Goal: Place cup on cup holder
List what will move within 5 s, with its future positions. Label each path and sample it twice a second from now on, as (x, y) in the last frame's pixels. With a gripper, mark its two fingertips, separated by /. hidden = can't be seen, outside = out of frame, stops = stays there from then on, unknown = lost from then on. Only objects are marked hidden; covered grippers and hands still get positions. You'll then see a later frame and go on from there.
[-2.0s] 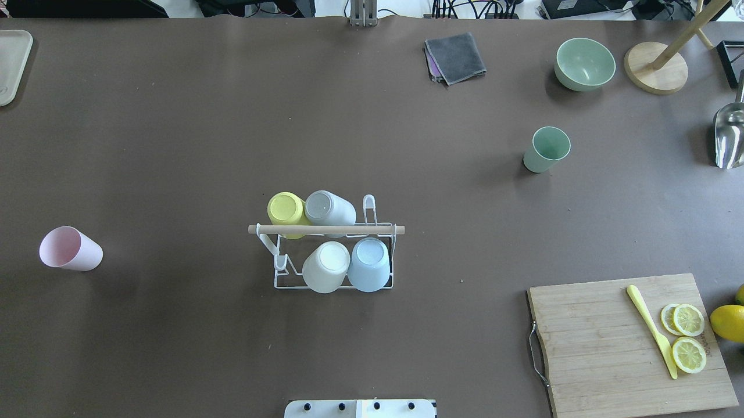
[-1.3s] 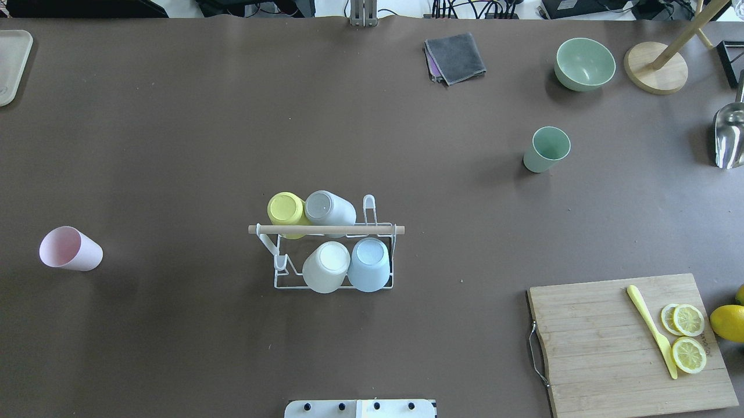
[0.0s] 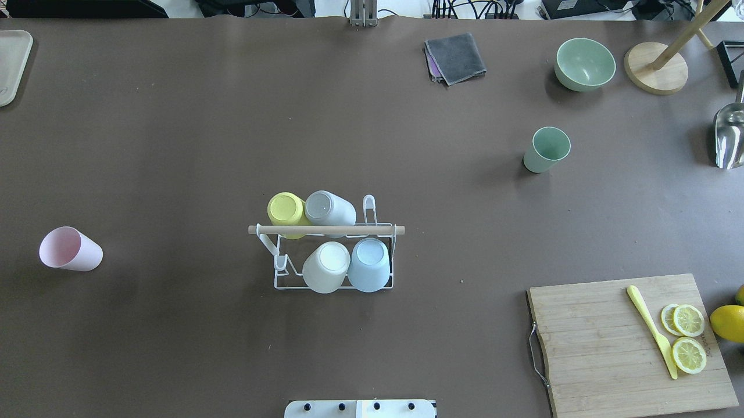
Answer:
robot's left gripper: outside outside outside outside/(14, 127) (3, 121)/(46, 144) (44, 143)/(80, 168) (67, 165)/(98, 191) (75, 187)/(103, 213) (77, 207)/(104, 233) (66, 221)/(93, 247) (65, 226)/(91, 252)
robot's right gripper: outside outside outside outside (681, 107)/(728, 103) (611, 106)/(654, 99) (562, 116)/(603, 109) (533, 105)/(572, 98) (519, 98)/(556, 91) (522, 108)/(559, 100) (519, 111)/(554, 103)

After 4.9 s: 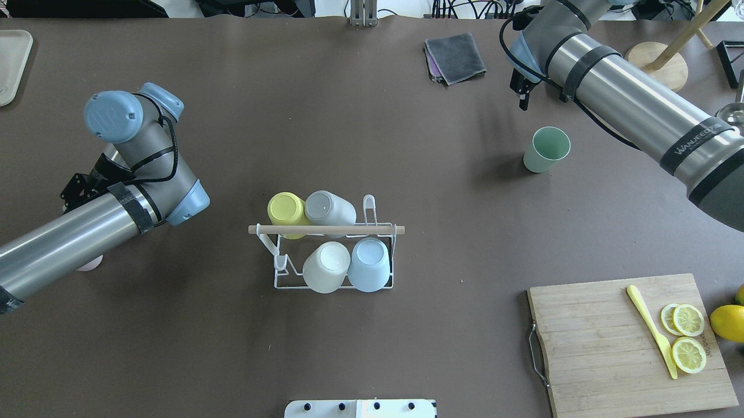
pink cup: (71, 248) (71, 248) hidden (66, 248) (64, 249) (63, 250) (63, 239) hidden (58, 136) (73, 124) (98, 106)
green cup: (546, 150) (546, 150) (546, 150) (546, 150) (546, 150) (546, 150) (551, 149) (560, 130) (546, 89) (529, 70) (515, 67)
robot's left gripper: (64, 225)/(90, 251) (62, 232)/(88, 258) (54, 240)/(81, 267) (47, 248)/(74, 275) (41, 253)/(68, 280) (39, 254)/(64, 279) (40, 251)/(60, 273) (31, 215)/(50, 236) (26, 157)/(45, 183) (45, 116)/(66, 146) (85, 88)/(107, 125)
robot's right gripper: (519, 110)/(555, 102) (522, 119)/(557, 112) (522, 128)/(557, 121) (516, 136)/(552, 131) (511, 150)/(547, 144) (512, 159)/(548, 153) (522, 165)/(552, 158) (533, 148)/(560, 142) (520, 109)/(547, 101) (495, 68)/(524, 59) (483, 69)/(510, 58)

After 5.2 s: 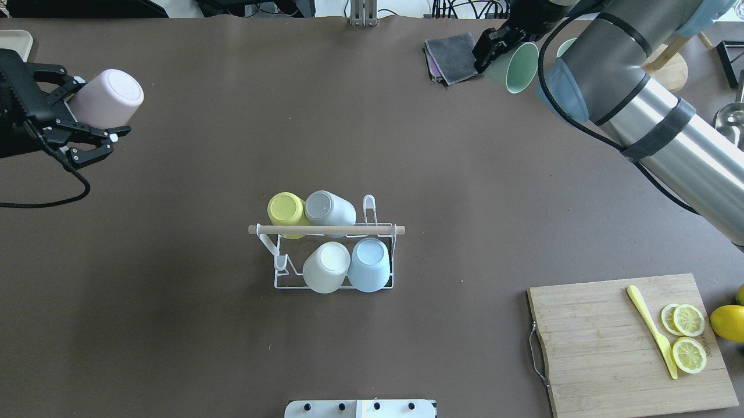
pink cup: (106, 100) (141, 146) (177, 187) (213, 205) (246, 215) (263, 234) (266, 245) (266, 248) (265, 249) (273, 257) (280, 265)
green cup: (510, 66) (469, 70) (426, 93) (385, 125) (363, 151) (358, 158) (351, 163) (353, 174) (360, 183) (365, 182) (370, 181)
robot's left gripper: (104, 90)/(126, 128) (150, 143)/(169, 185) (187, 188)/(204, 231) (222, 185)/(241, 224) (255, 196)/(273, 234) (271, 216)/(289, 254) (273, 227)/(291, 266) stops
robot's right gripper: (474, 70)/(501, 58) (432, 46)/(458, 33) (400, 72)/(423, 57) (357, 125)/(378, 105) (333, 152)/(356, 130) (331, 158)/(354, 137) (324, 161)/(346, 140) (328, 178)/(350, 155) (335, 185)/(355, 161) (338, 181)/(358, 157) (347, 184)/(366, 160)

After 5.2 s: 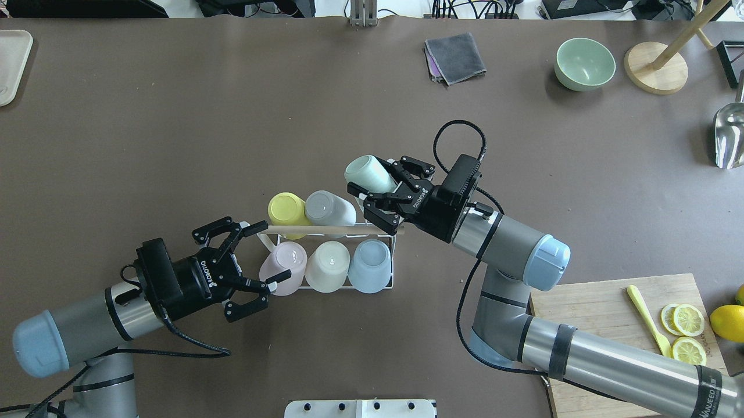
green cup: (372, 181) (371, 209) stops
robot's left gripper: (267, 225)/(288, 270) (217, 169)/(250, 213) (126, 96)/(171, 128) (31, 93)/(82, 108) outside outside outside outside outside outside outside
robot's right gripper: (346, 183)/(366, 159) (342, 180)/(370, 147) (349, 133)/(382, 102) (375, 64)/(418, 41) (460, 46)/(506, 31) (541, 72)/(591, 70) (651, 102)/(704, 105) (739, 157)/outside outside outside outside

